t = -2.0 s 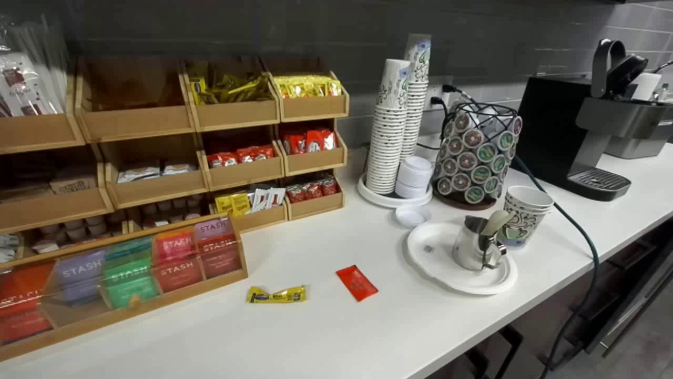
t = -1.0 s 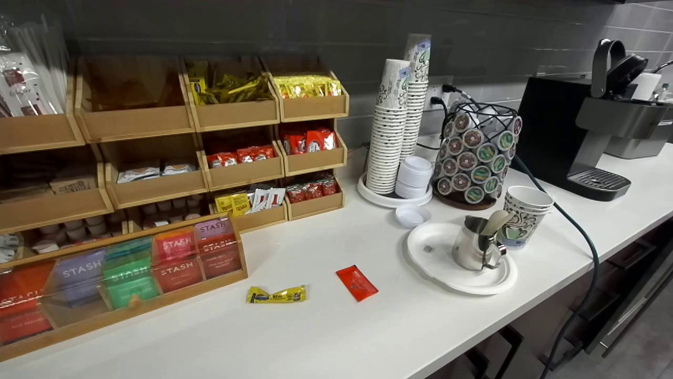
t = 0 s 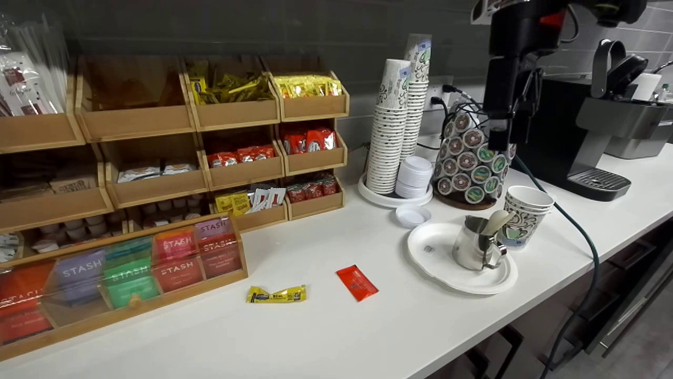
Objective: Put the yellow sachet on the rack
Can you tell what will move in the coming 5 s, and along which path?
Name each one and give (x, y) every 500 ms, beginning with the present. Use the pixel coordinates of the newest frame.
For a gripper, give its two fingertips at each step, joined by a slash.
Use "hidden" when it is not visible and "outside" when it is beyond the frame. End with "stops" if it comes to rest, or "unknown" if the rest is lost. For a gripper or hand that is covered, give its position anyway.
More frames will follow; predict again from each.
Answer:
gripper: (518, 143)/(500, 151) (475, 140)/(459, 149) (389, 172)/(377, 193) (337, 216)/(334, 241) (328, 226)/(326, 251) (316, 250)/(319, 277) (294, 265)/(298, 290) (293, 277)/(294, 292) (307, 289)/(305, 303) (307, 296)/(306, 297) (305, 286)/(301, 298)

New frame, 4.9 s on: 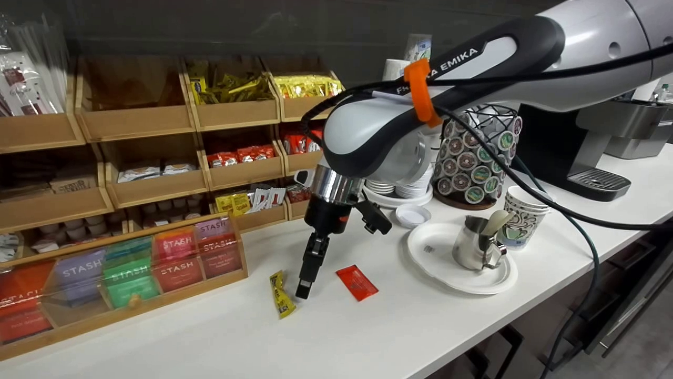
gripper: (307, 286)/(304, 296) (298, 282)/(288, 300) (292, 283)/(267, 299) (280, 275)/(253, 295) (291, 254)/(269, 285) (284, 247)/(262, 278) (276, 254)/(257, 275) (269, 271)/(254, 287) (268, 275)/(261, 281) (268, 276)/(268, 276) (261, 265)/(259, 267)

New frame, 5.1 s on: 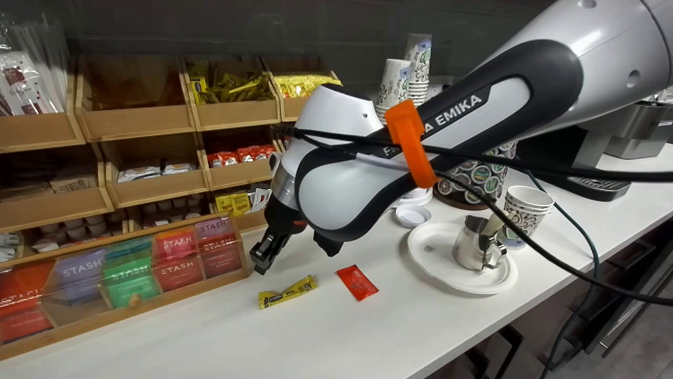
yellow sachet: (287, 293) (287, 293) (287, 293) (287, 293) (287, 293) (287, 293) (287, 293) (287, 293) (287, 293) (277, 288) (262, 262)
gripper: (264, 266)/(260, 270) (309, 274)/(307, 297) (345, 259)/(355, 286) (337, 263)/(353, 289) (323, 267)/(345, 292) (314, 264)/(328, 285) (319, 267)/(328, 282) (316, 273)/(323, 286) (312, 279)/(316, 287) (307, 286)/(307, 286) (273, 247)/(274, 247)

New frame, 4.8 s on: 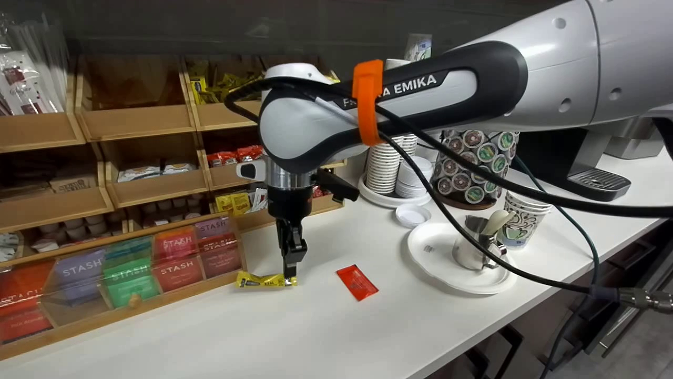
yellow sachet: (266, 280) (256, 234) (245, 187) (246, 141) (247, 94) (248, 59) (246, 47) (244, 36) (237, 37) (228, 60) (232, 82)
gripper: (292, 274)/(292, 275) (257, 204)/(257, 205) (267, 190)/(267, 191) (232, 195)/(232, 195) (229, 140)/(229, 140) (265, 91)/(265, 91) (263, 46)/(263, 46) (258, 44)/(257, 44) (245, 52)/(244, 52) (241, 63)/(231, 66) (242, 54)/(210, 61)

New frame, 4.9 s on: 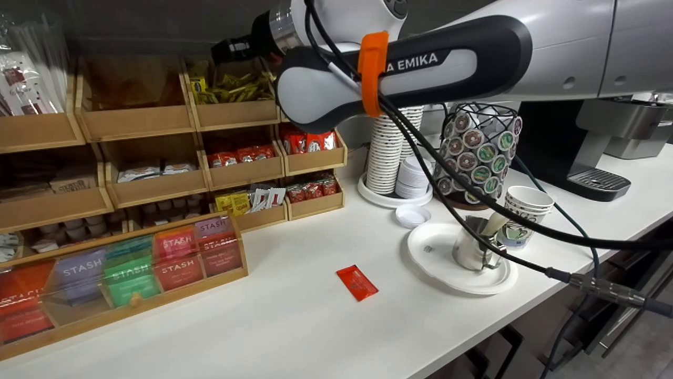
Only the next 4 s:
gripper: (245, 54)/(216, 60) (241, 54)/(204, 70) (266, 19)/(228, 36) (270, 24)/(232, 42) (259, 57)/(219, 69) (282, 78)/(244, 91) (330, 62)/(293, 78) (332, 89)/(299, 111) (376, 134)/(348, 159)

